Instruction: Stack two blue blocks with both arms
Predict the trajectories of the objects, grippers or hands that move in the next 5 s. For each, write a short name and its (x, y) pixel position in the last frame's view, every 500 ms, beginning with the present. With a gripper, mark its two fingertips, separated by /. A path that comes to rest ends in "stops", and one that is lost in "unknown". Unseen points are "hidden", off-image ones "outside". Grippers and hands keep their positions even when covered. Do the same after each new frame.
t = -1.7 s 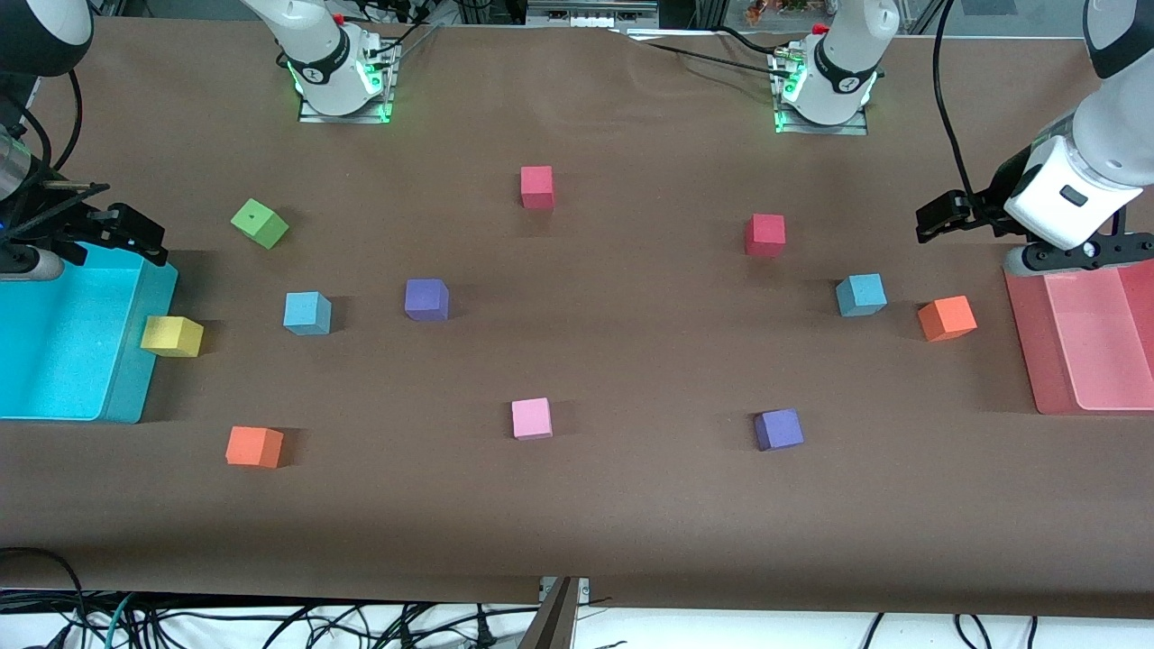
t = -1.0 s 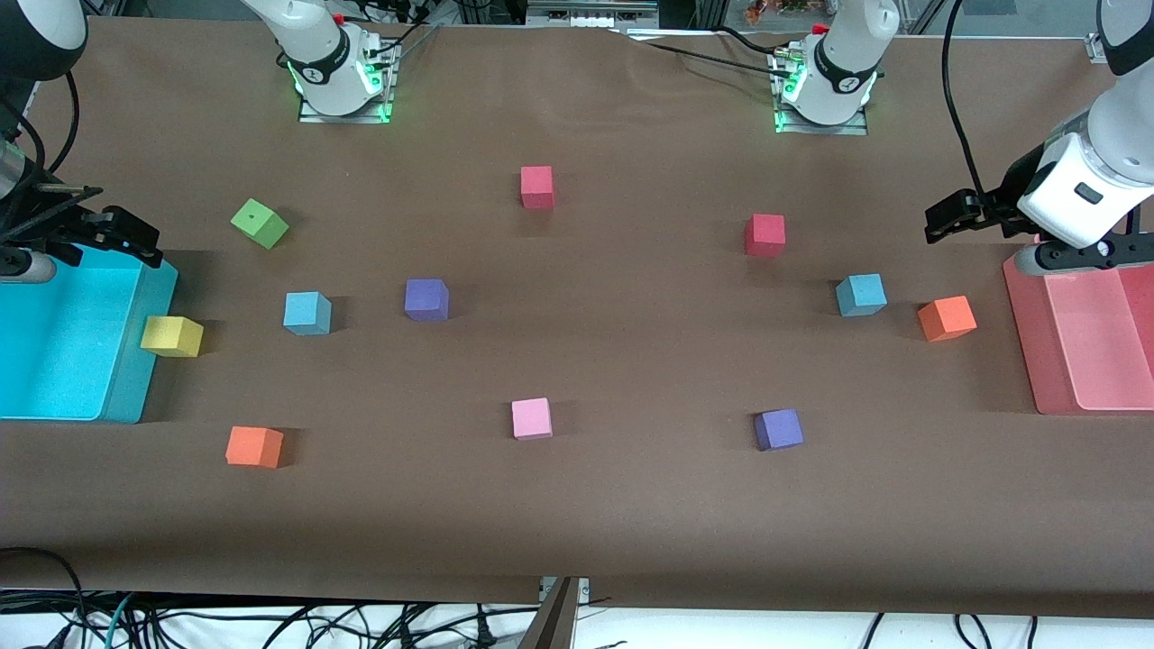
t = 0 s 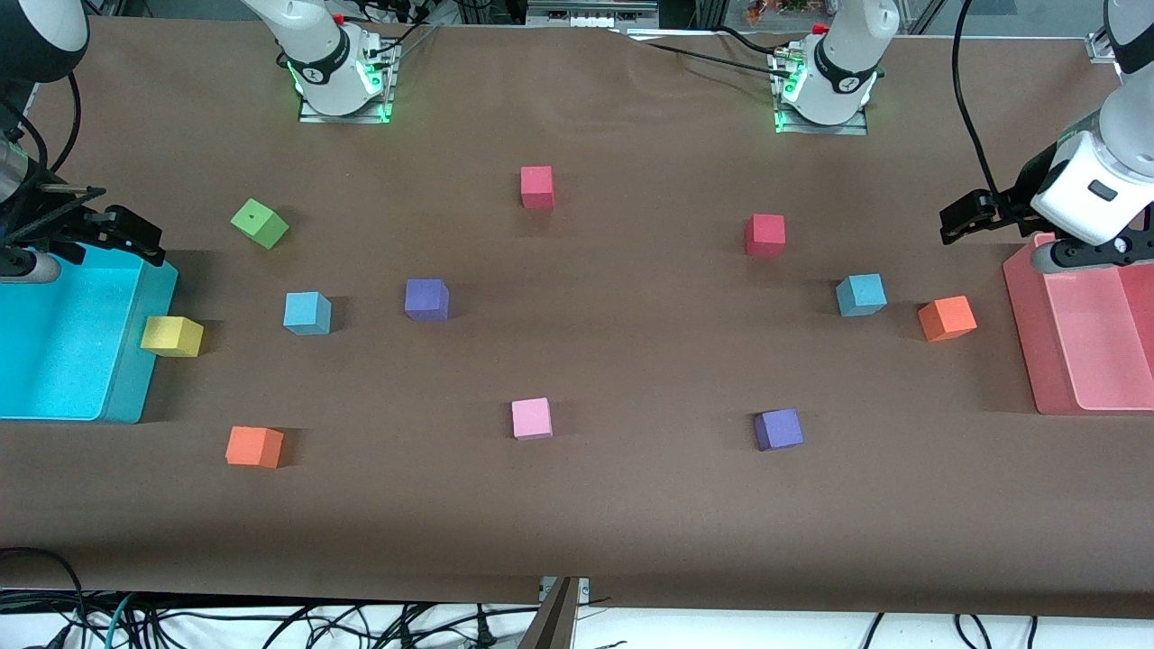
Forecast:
robot's left gripper: (947, 236)/(1018, 228) (969, 229)/(1039, 222) stops
robot's right gripper: (86, 258)/(159, 260) (87, 258)/(159, 260) (87, 258)/(159, 260) (87, 258)/(159, 260) (95, 261)/(166, 262) (168, 290)/(231, 288) (222, 329)/(277, 327) (256, 332)/(306, 329) (271, 330)/(319, 327) (281, 323)/(326, 320) (297, 319)/(324, 316)

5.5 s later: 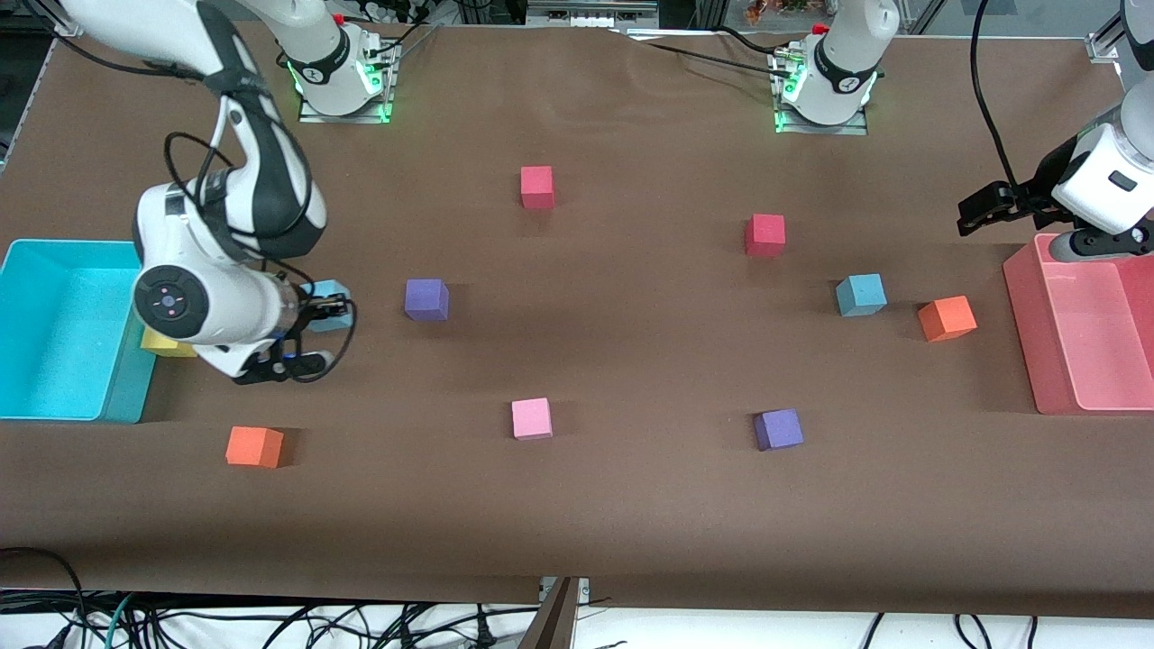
light blue block: (326, 305) hidden hidden hidden (595, 281) stops
robot's left gripper: (963, 228)/(1032, 222) (965, 230)/(1034, 222) (963, 235)/(1031, 227) (960, 237)/(1027, 229) (955, 245)/(1021, 237) (941, 257)/(1004, 250) (923, 271)/(983, 264) (895, 284)/(951, 280) (867, 286)/(917, 283) (847, 288)/(894, 285) (842, 290)/(885, 287)
robot's right gripper: (308, 314)/(337, 310) (451, 290)/(481, 289) (548, 286)/(575, 287) (584, 279)/(609, 280) (577, 281)/(614, 283) (576, 284)/(623, 287) (575, 281)/(626, 280) (570, 277)/(615, 248) (559, 280)/(585, 237) (550, 296)/(566, 250) (553, 297)/(560, 250)

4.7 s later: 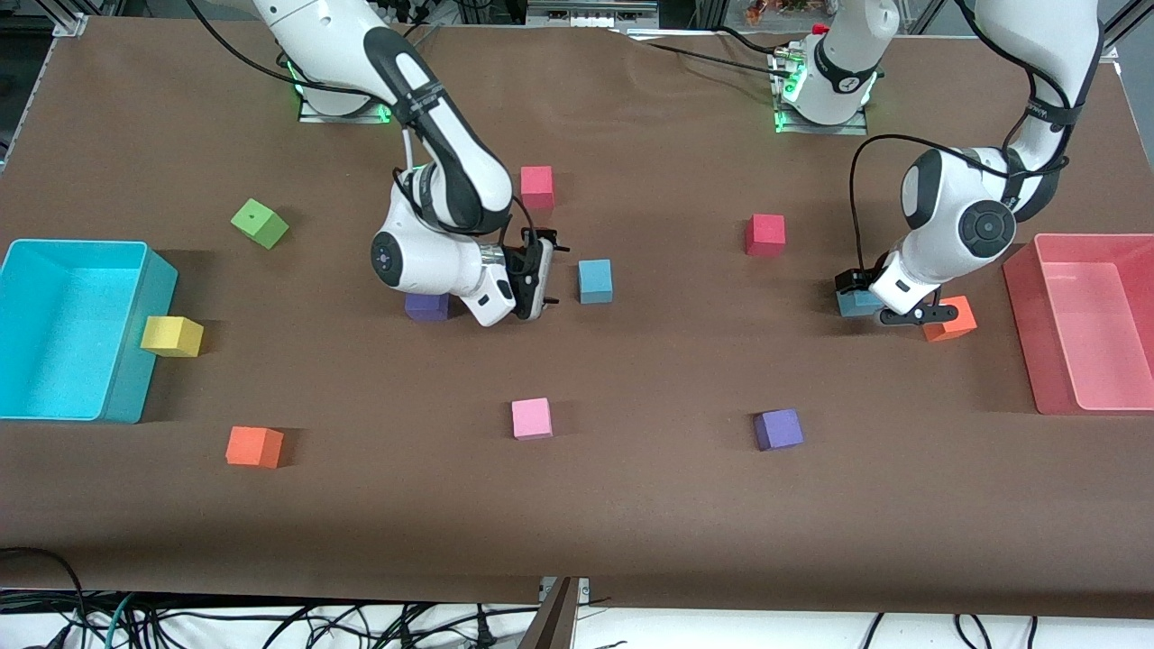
light blue block: (860, 294) (860, 295) (862, 301) (837, 295) (712, 264) hidden hidden (597, 267) stops
robot's left gripper: (843, 289)/(889, 286) (846, 289)/(874, 287) (855, 294)/(880, 292) (828, 285)/(857, 283) (696, 249)/(725, 245) (594, 238)/(621, 232) (582, 261)/(608, 255) (575, 253)/(601, 249) (581, 260)/(607, 255) (581, 260)/(607, 254) (574, 261)/(616, 253)

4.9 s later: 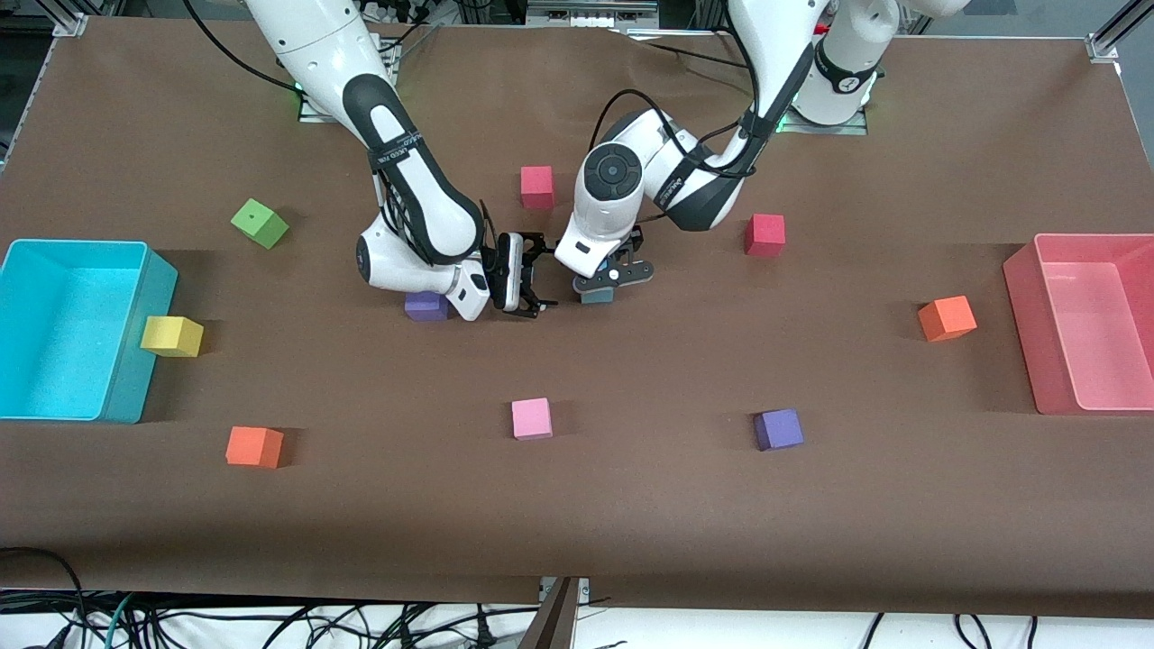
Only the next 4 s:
robot's left gripper: (577, 261)/(613, 254) (574, 271)/(622, 261) (631, 275)/(683, 258) (797, 239)/(858, 231) (916, 227)/(985, 227) (929, 219)/(998, 220) (948, 224)/(1017, 226) (970, 226)/(1040, 232) (1006, 225)/(1076, 232)
robot's right gripper: (555, 300)/(559, 254) (553, 300)/(556, 253) (525, 292)/(521, 245) (440, 268)/(429, 218) (397, 254)/(397, 203) (367, 258)/(395, 210) (248, 266)/(303, 243) (134, 254)/(200, 240) (93, 229)/(165, 234)

